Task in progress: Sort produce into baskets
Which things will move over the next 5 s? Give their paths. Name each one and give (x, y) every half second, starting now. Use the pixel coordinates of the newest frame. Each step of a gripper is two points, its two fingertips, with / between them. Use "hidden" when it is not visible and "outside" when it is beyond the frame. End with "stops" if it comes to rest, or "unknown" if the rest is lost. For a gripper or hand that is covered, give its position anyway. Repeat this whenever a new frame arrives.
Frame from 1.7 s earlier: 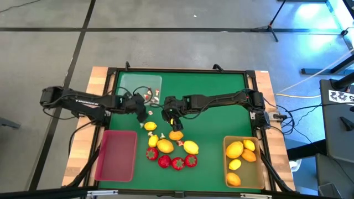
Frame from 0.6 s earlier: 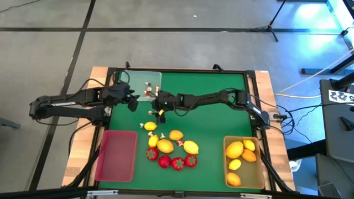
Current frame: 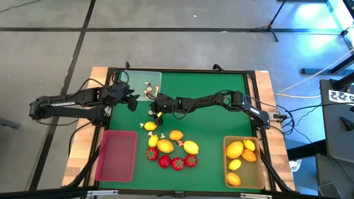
small toy mushroom: (150, 113) (150, 113) (150, 113) (147, 111) (145, 102) (147, 91) stops
robot's left gripper: (134, 91)/(139, 96) (134, 91)/(139, 96) (134, 91)/(139, 96) (134, 92)/(139, 96) (134, 92)/(139, 96) (134, 92)/(139, 96) (134, 92)/(139, 96) (133, 92)/(138, 96) (144, 106)/(146, 112) (148, 115)/(150, 122) (145, 105)/(146, 112)
robot's right gripper: (148, 114)/(149, 106) (149, 115)/(150, 107) (149, 115)/(150, 110) (148, 113)/(148, 111) (144, 103)/(144, 102) (150, 92)/(151, 88) (152, 108)/(151, 99) (148, 129)/(146, 120) (170, 130)/(166, 121) (201, 115)/(201, 103) (188, 134)/(187, 123)

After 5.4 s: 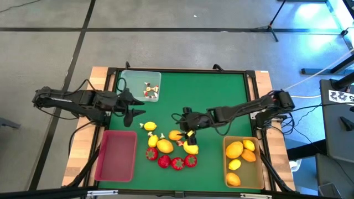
orange-yellow lemon: (176, 135) (176, 135) (176, 135) (176, 134) (177, 133) (177, 132) (189, 131) (214, 141) (232, 151) (233, 149) (234, 146)
robot's right gripper: (177, 136)/(176, 125) (174, 138)/(173, 127) (174, 140)/(174, 127) (174, 140)/(173, 128) (175, 139)/(175, 128) (175, 136)/(175, 129) (183, 133)/(183, 124) (217, 144)/(218, 135) (233, 143)/(237, 135) (233, 142)/(237, 134) (230, 145)/(233, 137)

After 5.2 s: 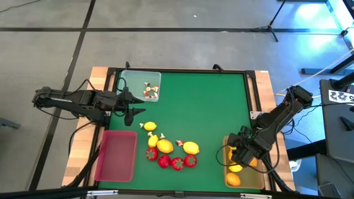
bright yellow lemon: (191, 148) (191, 148) (191, 148) (191, 148) (191, 148) (191, 148) (191, 148) (191, 147) (194, 144) (209, 145) (233, 163)
robot's right gripper: (232, 149)/(235, 141) (233, 151)/(236, 141) (231, 148)/(234, 136) (212, 139)/(216, 126) (192, 139)/(193, 126) (188, 149)/(189, 137) (189, 154)/(190, 142) (190, 152)/(190, 141) (192, 149)/(192, 140) (207, 149)/(207, 139) (231, 164)/(233, 155)

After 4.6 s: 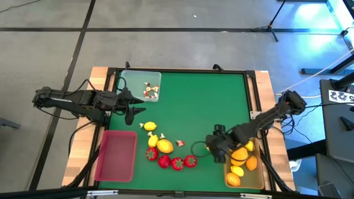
bright yellow lemon: (213, 146) (238, 167) (250, 173) (252, 175) stops
robot's right gripper: (212, 151)/(212, 141) (235, 166)/(238, 157) (245, 173)/(250, 165) (246, 178)/(252, 171) (248, 178)/(254, 171) (247, 179)/(255, 170) (244, 178)/(251, 168) (226, 157)/(230, 145) (200, 143)/(203, 131) (173, 144)/(174, 131) (164, 149)/(164, 136)

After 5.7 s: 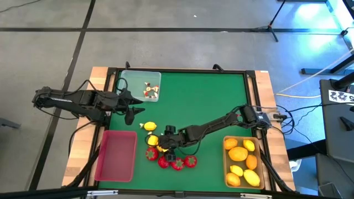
large golden lemon: (165, 146) (166, 145) (166, 145) (179, 142) (201, 140) (222, 137) (235, 140) (244, 145) (252, 149) stops
robot's right gripper: (162, 153)/(163, 141) (166, 152)/(167, 141) (165, 151)/(165, 141) (169, 144)/(169, 135) (187, 144)/(186, 135) (218, 141)/(220, 131) (241, 142)/(246, 134) (249, 150)/(255, 143) (248, 150)/(256, 140) (236, 144)/(243, 133) (202, 125)/(209, 113)

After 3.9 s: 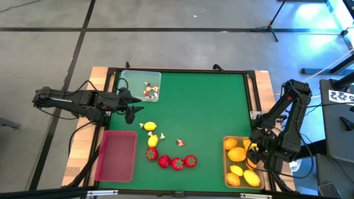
small yellow lemon: (150, 126) (150, 126) (150, 126) (150, 126) (150, 126) (150, 126) (150, 126) (150, 126) (150, 124) (162, 127) hidden
robot's left gripper: (141, 101)/(144, 107) (141, 101)/(144, 107) (139, 98)/(142, 104) (135, 98)/(138, 104) stops
robot's right gripper: (248, 151)/(257, 141) (242, 148)/(249, 137) (211, 126)/(218, 114) (174, 122)/(177, 109) (154, 127)/(156, 113) (147, 126)/(149, 114) (147, 130)/(148, 119) (149, 131)/(150, 122) (149, 128)/(149, 123) (161, 129)/(161, 122) (206, 148)/(205, 140)

